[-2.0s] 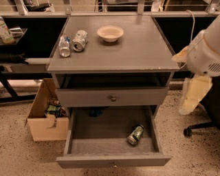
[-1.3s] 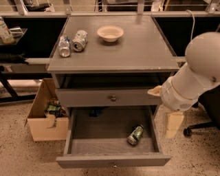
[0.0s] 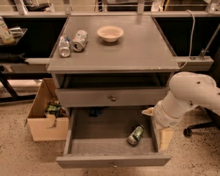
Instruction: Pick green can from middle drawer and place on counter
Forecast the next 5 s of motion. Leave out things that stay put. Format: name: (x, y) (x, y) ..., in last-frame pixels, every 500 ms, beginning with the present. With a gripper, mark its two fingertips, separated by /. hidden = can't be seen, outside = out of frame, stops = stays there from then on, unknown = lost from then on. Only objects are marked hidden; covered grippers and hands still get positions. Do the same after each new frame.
robot gripper: (142, 112)/(162, 151) (141, 114)/(158, 151) (140, 115)/(156, 151) (139, 117)/(154, 151) (138, 118)/(152, 151) (138, 118)/(152, 149) (137, 118)/(149, 147) (136, 118)/(147, 146) (136, 118)/(146, 146) (135, 119)/(145, 146) (134, 121)/(143, 144)

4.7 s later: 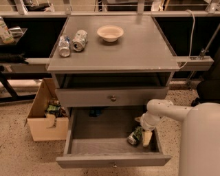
green can: (136, 135) (134, 136) (132, 136) (131, 136) (130, 135) (129, 134) (128, 130) (127, 123) (127, 121) (130, 111) (133, 102)
robot gripper: (135, 119)/(145, 146) (134, 122)/(142, 144) (133, 125)/(139, 141) (132, 127)/(137, 140) (131, 126)/(137, 139) (130, 124)/(136, 138) (130, 119)/(136, 134) (129, 112)/(135, 128) (129, 110)/(135, 126) (131, 100)/(138, 117) (135, 91)/(141, 109)

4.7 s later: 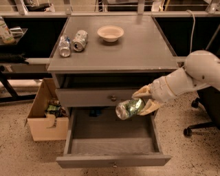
green can: (130, 108) (134, 100) (139, 86) (144, 72) (145, 64) (146, 55) (147, 48) (147, 47) (147, 46) (147, 46) (146, 47)
robot gripper: (132, 96)/(139, 114) (136, 88)/(142, 106) (143, 75)/(147, 93) (149, 62)/(151, 81) (151, 56)/(152, 73) (153, 51)/(151, 65) (153, 48)/(150, 57) (153, 47)/(149, 55) (153, 47)/(149, 53) (153, 46)/(149, 53) (154, 45)/(146, 57)

